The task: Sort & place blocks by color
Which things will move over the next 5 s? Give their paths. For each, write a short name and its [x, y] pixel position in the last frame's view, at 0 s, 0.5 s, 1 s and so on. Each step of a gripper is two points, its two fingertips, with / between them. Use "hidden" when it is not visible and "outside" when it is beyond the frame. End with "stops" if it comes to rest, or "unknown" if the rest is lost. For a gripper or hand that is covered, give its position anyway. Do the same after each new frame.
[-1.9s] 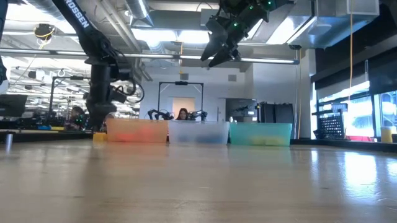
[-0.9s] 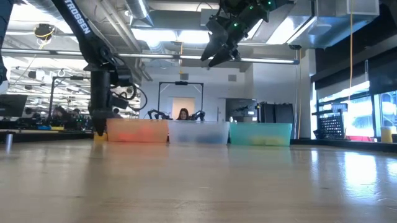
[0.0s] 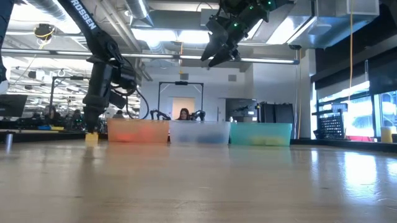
robot's left gripper: [91, 131]/[90, 132] [96, 125]/[95, 127] [96, 126]/[96, 127] [96, 129]/[96, 131] [95, 130]/[95, 132] [92, 131]/[93, 131] [96, 125]/[96, 125] [91, 134]/[91, 134] [94, 132]/[94, 132] [84, 130]/[84, 130] [79, 129]/[80, 129]

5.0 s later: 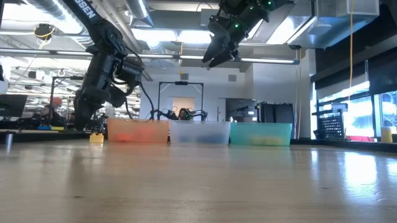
yellow toy block: [97, 138] [97, 138] [97, 138] [97, 138] [97, 138] [97, 138] [97, 138] [97, 138] [97, 138] [120, 115] [161, 60]
robot's left gripper: [79, 129]/[80, 129] [82, 129]/[83, 128] [85, 130]/[88, 129] [90, 130]/[94, 130] [96, 131]/[102, 131] [97, 130]/[99, 132] [99, 137]/[101, 140] [97, 140]/[100, 144] [96, 143]/[98, 144] [119, 121]/[122, 119] [165, 65]/[167, 60]
robot's right gripper: [203, 63]/[210, 67] [200, 55]/[203, 63] stops

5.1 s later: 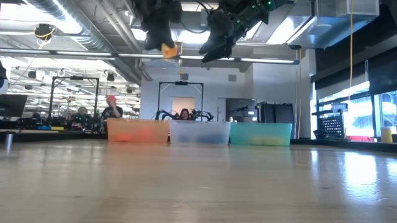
yellow toy block: [169, 50] [169, 43] [174, 43] [182, 43] [183, 42] [184, 40] [185, 42] [192, 51] [207, 68] [251, 97] [269, 119]
robot's left gripper: [170, 56]/[172, 50] [173, 46]/[172, 39] [178, 47]/[177, 39] [186, 46]/[185, 37] [189, 42]/[189, 33] [190, 42]/[189, 33] [189, 42]/[188, 33] [187, 51]/[187, 40] [179, 63]/[181, 57] [176, 66]/[179, 61] [176, 66]/[179, 61]
robot's right gripper: [200, 54]/[203, 62] [200, 53]/[202, 61] [197, 46]/[194, 51] [192, 41]/[184, 39] [187, 41]/[179, 37] [184, 40]/[177, 38] [182, 38]/[178, 37] [184, 47]/[181, 45] [198, 67]/[197, 66] [244, 97]/[247, 98] [264, 124]/[267, 125]

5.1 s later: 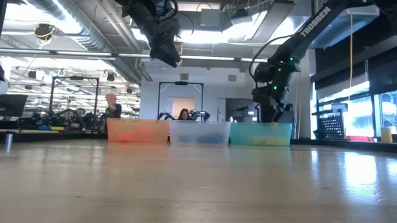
yellow toy block: [272, 123] [273, 131] [273, 139] stops
robot's left gripper: [176, 66]/[179, 61] [176, 66]/[179, 61] [176, 66]/[179, 61] [167, 70]/[169, 66] [167, 64]/[164, 56] [166, 60]/[162, 49] [160, 59]/[154, 48] [145, 58]/[136, 46] [139, 51]/[128, 38] stops
robot's right gripper: [266, 128]/[269, 128] [264, 129]/[268, 130] [260, 115]/[264, 119] [274, 65]/[276, 71] [311, 11]/[314, 23] outside outside outside outside outside outside

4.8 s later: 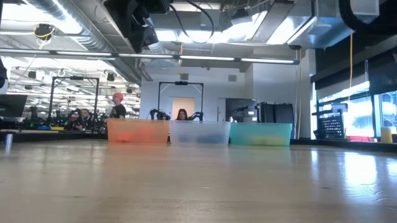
blue toy block: hidden hidden hidden hidden [239, 89] [218, 97] [208, 112] [199, 128] [193, 138] stops
robot's left gripper: [138, 50]/[127, 37] [138, 50]/[128, 37] [137, 51]/[130, 38] [137, 60]/[132, 53] [136, 48]/[132, 43] [137, 53]/[138, 48] [140, 53]/[142, 49] [140, 53]/[142, 49] [135, 55]/[136, 54] [125, 38]/[125, 38] [83, 8]/[83, 8]
robot's right gripper: outside outside outside [318, 122]/[319, 120] [219, 85]/[226, 86] [212, 97]/[217, 99] [208, 122]/[212, 124] [205, 123]/[213, 126] [202, 95]/[204, 97] [215, 61]/[215, 61] [252, 23]/[252, 23]

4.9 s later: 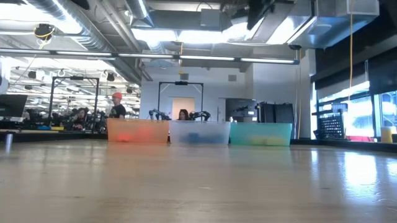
robot's left gripper: [94, 11]/[94, 11] outside [62, 1]/[62, 1] [73, 8]/[73, 8] [95, 20]/[95, 20] [110, 45]/[110, 45] [112, 69]/[112, 69] [111, 76]/[111, 76] stops
robot's right gripper: [246, 32]/[246, 32] [276, 2]/[276, 2] [294, 12]/[294, 12] [319, 7]/[319, 7] outside [316, 19]/[316, 19] [311, 47]/[311, 47] [312, 56]/[312, 56] stops

